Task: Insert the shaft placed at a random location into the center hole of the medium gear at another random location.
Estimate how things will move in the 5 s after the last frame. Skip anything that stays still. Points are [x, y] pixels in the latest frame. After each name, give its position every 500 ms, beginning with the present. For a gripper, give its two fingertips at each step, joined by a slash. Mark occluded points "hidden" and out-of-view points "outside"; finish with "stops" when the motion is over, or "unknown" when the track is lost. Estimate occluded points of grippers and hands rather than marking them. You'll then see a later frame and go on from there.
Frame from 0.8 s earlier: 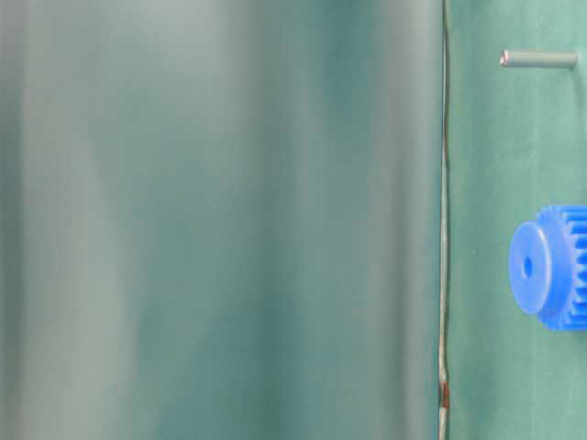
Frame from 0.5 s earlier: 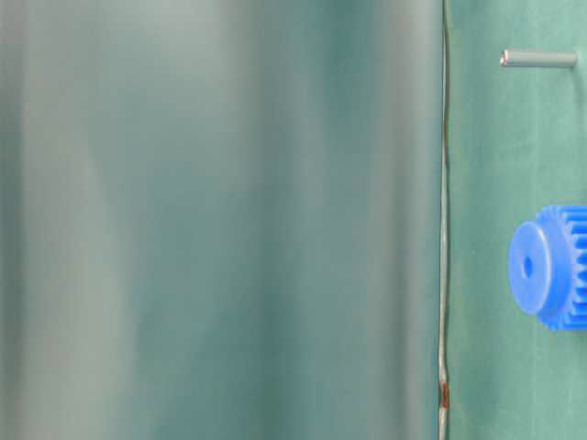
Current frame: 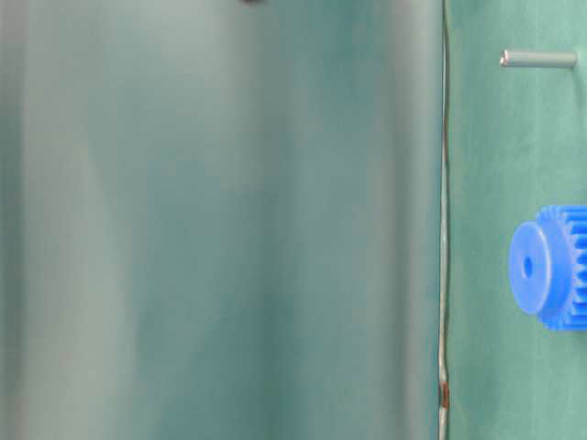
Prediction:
silver metal shaft: [538, 59] [538, 59] [538, 59] [538, 59] [507, 67] [461, 74] [444, 129] [452, 200] [471, 230] [489, 261] [493, 268]
black robot gripper: outside [435, 57]/[416, 58] [466, 64]/[453, 64] [498, 71]/[489, 70] [479, 82]/[472, 80] [432, 91]/[426, 89] [416, 146]/[411, 143] [424, 219]/[419, 215] [443, 254]/[438, 250] [462, 289]/[457, 284] [466, 296]/[460, 292]

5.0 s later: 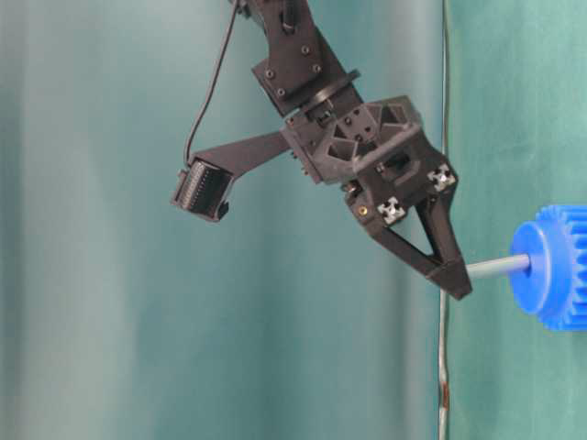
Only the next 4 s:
silver metal shaft: [493, 268] [457, 270] [490, 275] [491, 274] [492, 273] [498, 272] [519, 271] [540, 269] [552, 269]
black robot gripper: [466, 296]/[460, 291] [427, 294]/[422, 290] [460, 301]/[455, 296] [461, 299]/[455, 294] [461, 297]/[456, 293] [466, 296]/[460, 291] [488, 295]/[483, 290] [511, 293]/[505, 289] [525, 292]/[518, 288]

